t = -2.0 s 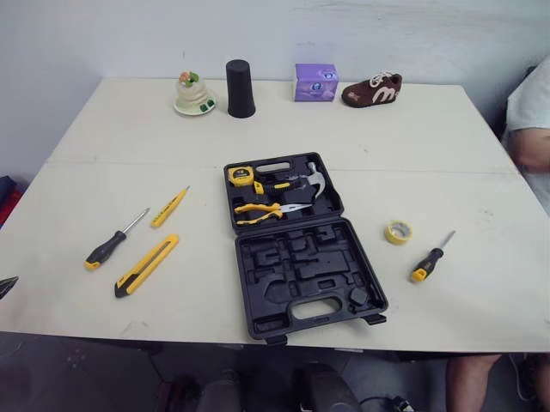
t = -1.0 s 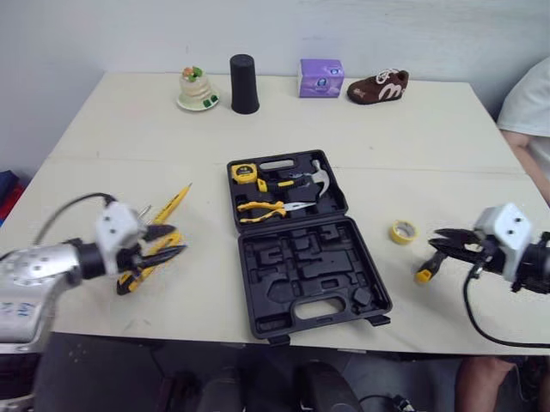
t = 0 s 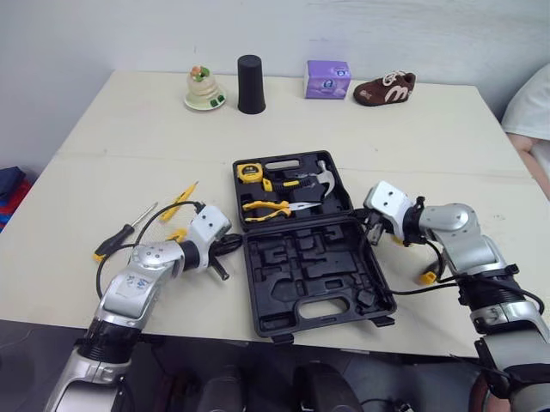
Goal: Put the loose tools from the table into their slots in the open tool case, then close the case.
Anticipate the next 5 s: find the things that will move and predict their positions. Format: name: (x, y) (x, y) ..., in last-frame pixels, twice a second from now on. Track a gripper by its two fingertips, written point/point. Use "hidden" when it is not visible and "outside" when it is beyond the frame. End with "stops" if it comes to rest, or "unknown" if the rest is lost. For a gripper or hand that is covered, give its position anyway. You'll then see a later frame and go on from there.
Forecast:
black tool case: (305, 241) (298, 252) (302, 257) stops
black and yellow screwdriver: (113, 242) (113, 242) (113, 242) (113, 242) (113, 242) (113, 242) (113, 242) (125, 223) (178, 198) (275, 243) (286, 250)
left gripper: (243, 237)/(244, 241) (243, 229)/(242, 234) (244, 234)/(243, 239) (143, 216)/(163, 239) (41, 232)/(51, 255) (29, 240)/(63, 260) (81, 241)/(109, 259) (108, 224)/(129, 240) (166, 201)/(172, 217) (262, 238)/(258, 255) (272, 244)/(268, 257)
right gripper: (353, 211)/(352, 215) (356, 244)/(356, 250) (358, 248)/(358, 254) (476, 233)/(455, 262) outside outside (410, 196)/(385, 250) (390, 205)/(370, 260) (410, 222)/(389, 273) (432, 240)/(411, 288) (430, 242)/(407, 289)

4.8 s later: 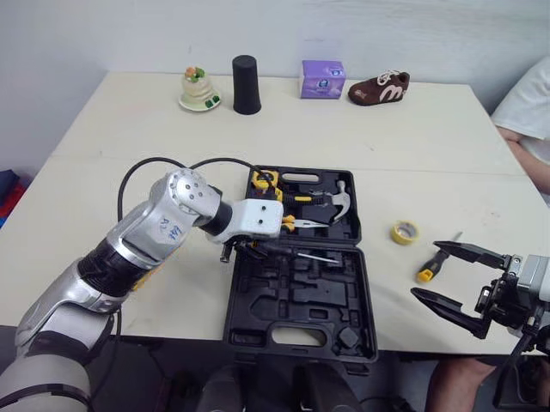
left gripper: (272, 245)/(267, 258) (273, 243)/(269, 256) (280, 243)/(276, 263) (284, 246)/(281, 265) (284, 254)/(284, 259) (282, 253)/(281, 258) (280, 251)/(278, 257) (267, 213)/(267, 221) (136, 233)/(160, 243) (47, 245)/(89, 257) (200, 202)/(217, 240)
right gripper: (433, 243)/(411, 290) (425, 240)/(401, 288) (419, 238)/(396, 285) (416, 239)/(393, 285) (417, 243)/(395, 288) (425, 244)/(401, 287) (433, 245)/(406, 287) (459, 245)/(425, 284) outside outside (519, 278)/(465, 281)

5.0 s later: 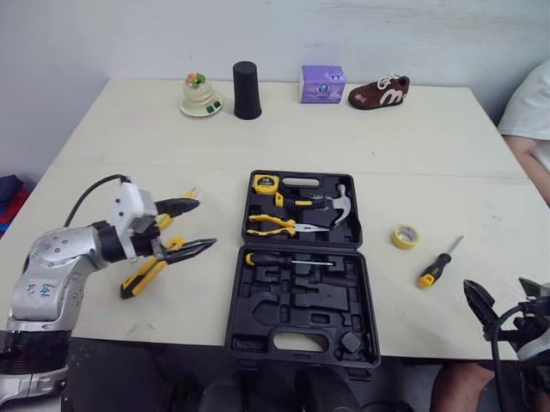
black and yellow screwdriver: (436, 260) (436, 260) (430, 258) (452, 257) (438, 205) (357, 228) (321, 271) stops
left gripper: (200, 202)/(217, 240) (287, 209)/(293, 262) (284, 224)/(290, 276) (288, 223)/(293, 278) (274, 216)/(279, 270) (235, 231)/(241, 279) (216, 247)/(222, 294) (216, 251)/(222, 300) (221, 251)/(227, 299) (223, 249)/(230, 296) (226, 246)/(233, 293)
right gripper: (519, 278)/(465, 281) (448, 262)/(425, 268) (432, 267)/(414, 264) (455, 270)/(436, 267) (447, 221)/(430, 226) (373, 232)/(365, 244) (335, 265)/(333, 279) (336, 268)/(333, 281) (331, 266)/(328, 280) (331, 247)/(320, 277) (317, 260)/(312, 276)

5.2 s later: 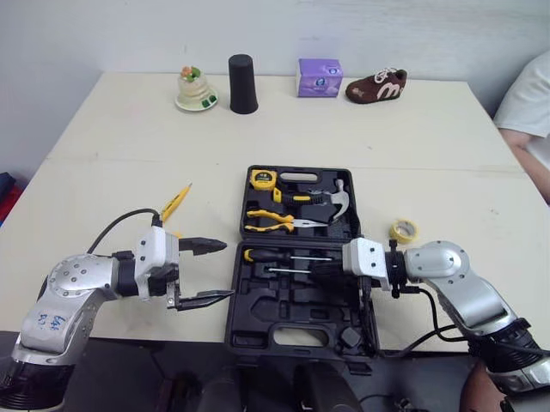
yellow voltage tester pen: (174, 206) (174, 206) (174, 206) (174, 206) (174, 206) (174, 206) (174, 206) (174, 206) (174, 206) (177, 205) (194, 197)
left gripper: (228, 245)/(235, 292) (229, 247)/(236, 293) (230, 248)/(237, 295) (229, 247)/(237, 293) (220, 235)/(232, 280) (103, 221)/(130, 253) (5, 236)/(49, 255) (45, 226)/(86, 244) (117, 211)/(147, 226) (154, 198)/(180, 213) (183, 192)/(202, 206)
right gripper: (310, 269)/(309, 276) (310, 269)/(308, 276) (309, 269)/(308, 276) (310, 270)/(308, 278) (318, 275)/(316, 284) (427, 231)/(413, 254) outside (534, 256)/(507, 285) (458, 207)/(422, 245) (413, 202)/(386, 248) (413, 210)/(388, 256)

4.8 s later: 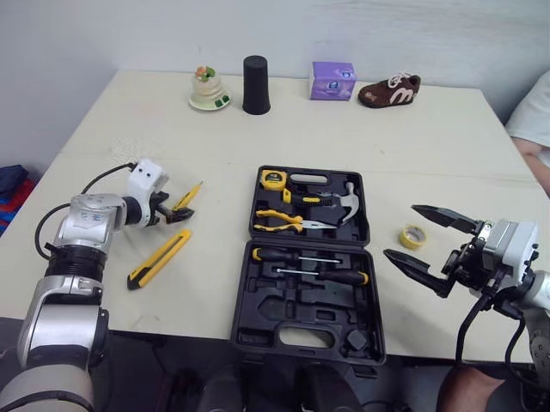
yellow voltage tester pen: (183, 203) (209, 189) (246, 219) (266, 287) (284, 277) (282, 281) stops
left gripper: (170, 197)/(194, 212) (202, 184)/(215, 198) (243, 212)/(242, 227) (260, 279)/(257, 294) (280, 271)/(277, 285) (278, 274)/(275, 288) (289, 253)/(285, 279) (288, 262)/(285, 277) (283, 278)/(281, 283) (283, 278)/(281, 283) (273, 259)/(271, 271)
right gripper: (411, 207)/(384, 251) (417, 215)/(393, 262) (431, 238)/(411, 287) (411, 234)/(395, 285) (402, 230)/(384, 279) (403, 237)/(384, 286) (404, 243)/(386, 292) (408, 248)/(390, 296) (410, 251)/(392, 298) (411, 254)/(393, 300) (437, 255)/(415, 299)

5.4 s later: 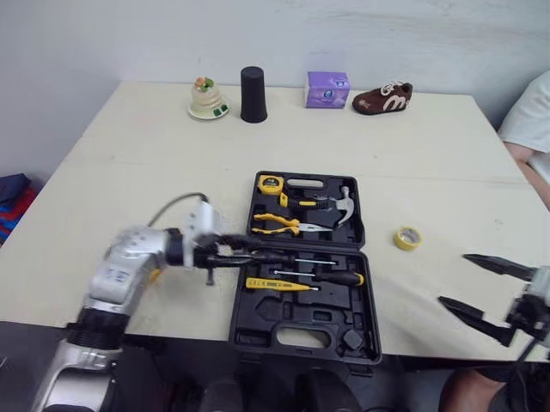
yellow utility knife: (150, 264) (150, 264) (152, 263) (154, 262) (157, 261) (179, 260) (268, 276) (298, 311) stops
left gripper: (262, 240)/(261, 259) (68, 208)/(103, 227) (93, 223)/(125, 244) (118, 239)/(146, 261) (142, 252)/(164, 272) (176, 254)/(184, 267) (264, 264)/(261, 291) (296, 298)/(291, 323) (298, 300)/(293, 324) (300, 304)/(297, 322) (304, 311)/(301, 321)
right gripper: (462, 256)/(437, 298) outside outside outside (382, 229)/(362, 285) (394, 242)/(375, 296) (421, 266)/(404, 318) (423, 273)/(405, 326) (426, 275)/(406, 328) (429, 277)/(408, 330) (432, 279)/(410, 331)

